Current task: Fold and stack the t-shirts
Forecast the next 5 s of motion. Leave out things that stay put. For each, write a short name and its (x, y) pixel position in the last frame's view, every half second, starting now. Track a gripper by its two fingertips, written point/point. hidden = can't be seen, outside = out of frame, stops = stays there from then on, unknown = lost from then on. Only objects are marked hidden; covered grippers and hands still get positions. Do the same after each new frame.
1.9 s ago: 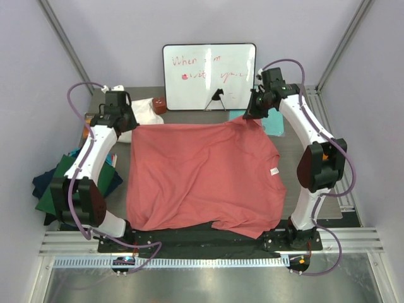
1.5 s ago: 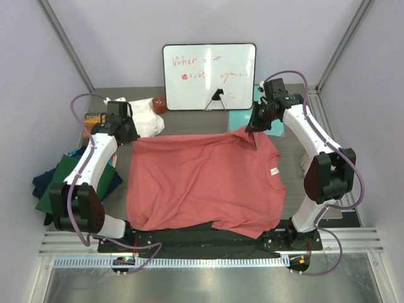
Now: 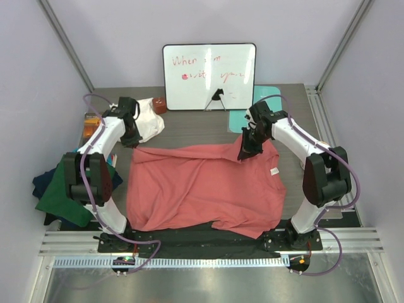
coral red t-shirt: (206, 186) (206, 185) (206, 185) (206, 186) (206, 186) (202, 175) (203, 172) (204, 167) (205, 165) (205, 166) (207, 174)
robot's left gripper: (134, 147)/(134, 147) (132, 152)/(132, 152) (131, 138)/(131, 138) (130, 159)/(130, 159) (129, 154)/(129, 154) (124, 118)/(124, 118) (132, 116)/(133, 115) (137, 107)/(137, 107) (141, 105)/(141, 105) (137, 110)/(137, 110) (139, 129)/(139, 129)
robot's right gripper: (239, 159)/(239, 159) (238, 165)/(238, 165) (235, 160)/(236, 160) (236, 168)/(236, 168) (235, 167)/(235, 167) (237, 125)/(237, 125) (237, 107)/(237, 107) (241, 98)/(241, 98) (242, 98)/(242, 98) (249, 100)/(249, 100) (250, 121)/(250, 121)

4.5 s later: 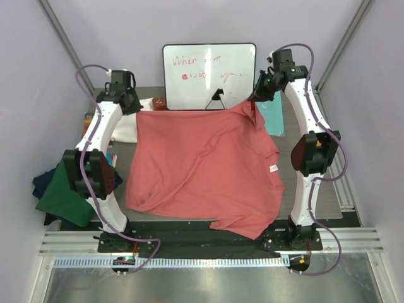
coral red t-shirt: (205, 166) (207, 175) (206, 179) stops
robot's left gripper: (137, 110)/(137, 110) (138, 134)/(138, 134) (137, 146)/(137, 146) (136, 152)/(136, 152) (130, 154)/(138, 152) (136, 137)/(142, 134) (160, 140)/(161, 140) (160, 142)/(160, 142) (152, 140)/(152, 140) (148, 136)/(151, 135) (147, 142)/(150, 140)
robot's right gripper: (250, 100)/(250, 100) (250, 125)/(250, 125) (242, 156)/(242, 156) (239, 163)/(239, 163) (238, 169)/(240, 170) (246, 133)/(250, 134) (250, 138)/(252, 139) (262, 147)/(262, 147) (266, 144)/(268, 145) (270, 122)/(276, 124) (273, 153)/(281, 156)

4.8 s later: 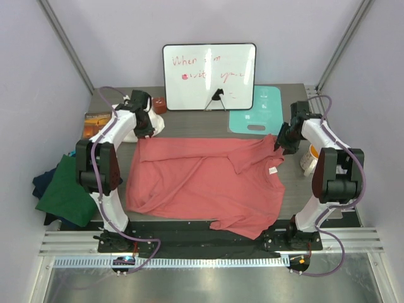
robot's left gripper: (146, 138)/(150, 136) (146, 144)/(149, 143) (147, 145)/(150, 144) (148, 145)/(151, 145) (149, 149)/(151, 148) (149, 149)/(151, 149) (150, 150)/(152, 149) (151, 150)/(153, 150) (149, 156)/(152, 156) (151, 154)/(153, 154) (156, 155)/(158, 154)
robot's right gripper: (275, 150)/(282, 153) (271, 151)/(279, 154) (270, 153)/(270, 153) (265, 129)/(265, 129) (250, 130)/(256, 134) (257, 136)/(265, 141) (265, 143)/(273, 147) (269, 151)/(277, 155) (265, 151)/(273, 154) (269, 152)/(270, 153) (271, 151)/(272, 151)

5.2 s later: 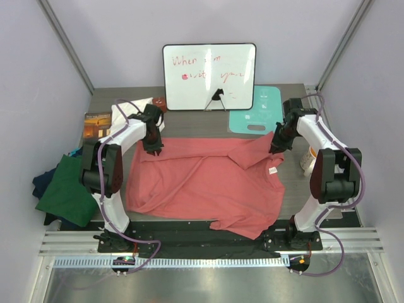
coral red t-shirt: (206, 180) (206, 180) (206, 181) (206, 181) (207, 179) (211, 172) (212, 169) stops
robot's left gripper: (156, 154)/(158, 154) (156, 154)/(158, 154) (156, 154)/(158, 154) (157, 153)/(159, 152) (160, 152)/(160, 152) (163, 143)/(163, 143) (160, 139)/(165, 138) (156, 147)/(162, 146) (156, 146)/(161, 145) (156, 153)/(162, 151) (158, 153)/(163, 152)
robot's right gripper: (271, 153)/(271, 153) (268, 167)/(273, 169) (266, 134)/(271, 136) (263, 143)/(269, 145) (267, 147)/(270, 148) (269, 135)/(271, 136) (267, 121)/(273, 125) (241, 147)/(249, 149) (242, 156)/(250, 158) (245, 157)/(246, 158) (242, 149)/(244, 150)

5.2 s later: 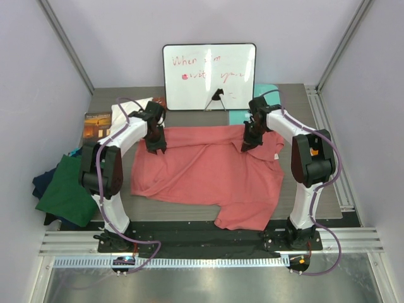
robot's left gripper: (158, 153)/(163, 152) (158, 155)/(163, 154) (158, 156)/(163, 155) (160, 146)/(165, 145) (165, 143)/(165, 143) (162, 137)/(163, 136) (145, 137)/(153, 135) (137, 158)/(145, 154) (140, 158)/(148, 154) (140, 168)/(148, 164) (141, 167)/(149, 163)
robot's right gripper: (243, 151)/(243, 151) (247, 162)/(248, 162) (250, 152)/(257, 153) (265, 134)/(270, 136) (268, 133)/(268, 133) (269, 129)/(272, 130) (276, 117)/(281, 119) (269, 179)/(275, 182) (267, 195)/(273, 199) (264, 204)/(271, 206) (260, 213)/(267, 216)

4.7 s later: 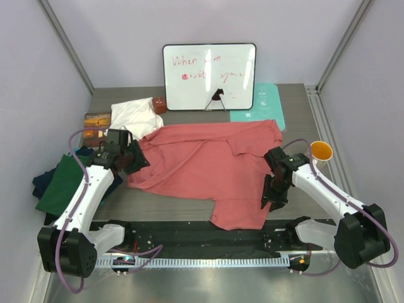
coral red t-shirt: (212, 165) (212, 165) (212, 165) (212, 165) (212, 165) (212, 165) (211, 163) (210, 162) (210, 162) (210, 160) (208, 158)
robot's left gripper: (141, 168)/(149, 164) (141, 168)/(149, 163) (142, 166)/(150, 162) (144, 166)/(152, 161) (145, 163)/(153, 159) (146, 164)/(154, 160) (139, 177)/(150, 172) (131, 183)/(141, 178) (136, 183)/(137, 183) (135, 177)/(135, 177) (132, 176)/(132, 176)
robot's right gripper: (262, 208)/(269, 210) (258, 214)/(265, 216) (255, 218)/(263, 221) (254, 220)/(265, 224) (256, 224)/(260, 226) (256, 217)/(256, 217) (247, 194)/(247, 194) (250, 185)/(250, 185) (252, 187)/(252, 187) (256, 182)/(256, 182) (260, 158)/(260, 158)

